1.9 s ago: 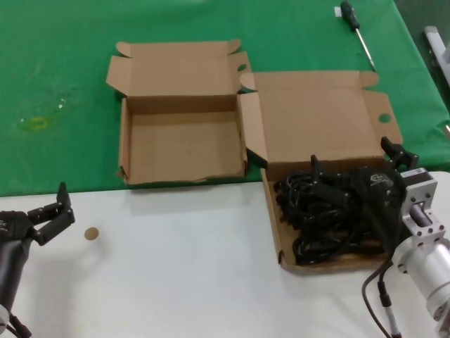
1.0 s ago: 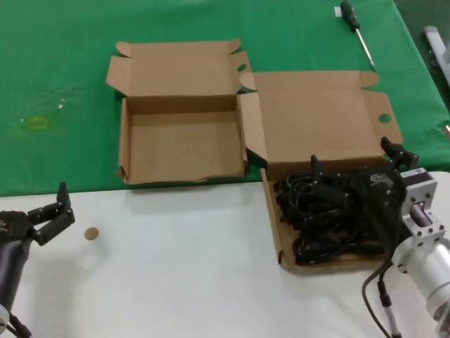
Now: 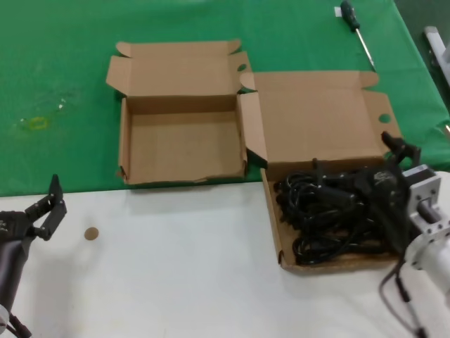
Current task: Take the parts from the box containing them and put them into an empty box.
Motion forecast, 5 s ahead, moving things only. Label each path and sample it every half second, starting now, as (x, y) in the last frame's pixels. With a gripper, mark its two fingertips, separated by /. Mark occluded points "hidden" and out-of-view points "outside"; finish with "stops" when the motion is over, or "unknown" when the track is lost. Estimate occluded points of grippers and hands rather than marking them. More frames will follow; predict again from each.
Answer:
black bundled power cable: (340, 199) (340, 199) (340, 199) (340, 199) (340, 199) (340, 199) (340, 199) (343, 197) (333, 149) (257, 135) (195, 124)
robot's left gripper: outside/(56, 179) (8, 178)/(45, 176) (21, 175)/(33, 175) stops
robot's right gripper: (319, 162)/(385, 136) (338, 160)/(387, 101) (361, 212)/(371, 137) (375, 231)/(369, 160) (363, 226)/(359, 166) (355, 218)/(352, 178) (353, 208)/(352, 192) (355, 200)/(354, 194) (343, 148)/(343, 143) (261, 117)/(262, 111) (196, 121)/(197, 115)

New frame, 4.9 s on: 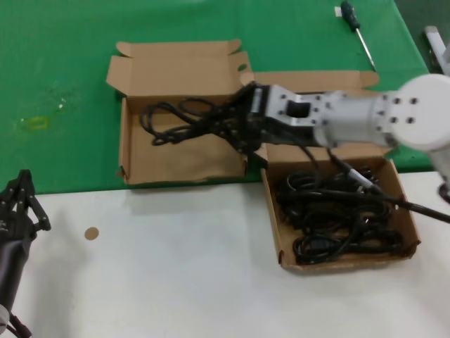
black bundled power cable: (197, 124) (189, 125) (180, 126) (178, 134) (179, 140) stops
robot's left gripper: (24, 175)/(30, 175) (24, 175)/(30, 175) (24, 175)/(30, 175) (24, 175)/(30, 175) (24, 175)/(30, 175) (24, 175)/(30, 175) (19, 176)/(35, 175) (7, 179)/(46, 176) outside/(59, 181) outside/(63, 183) outside/(64, 184)
robot's right gripper: (206, 121)/(207, 115) (175, 118)/(176, 112) (177, 121)/(177, 116) (179, 121)/(181, 112) (182, 118)/(185, 97) (184, 125)/(193, 77) (183, 136)/(208, 76) (197, 139)/(238, 83) (226, 141)/(279, 97) (269, 148)/(330, 117) (313, 158)/(380, 141)

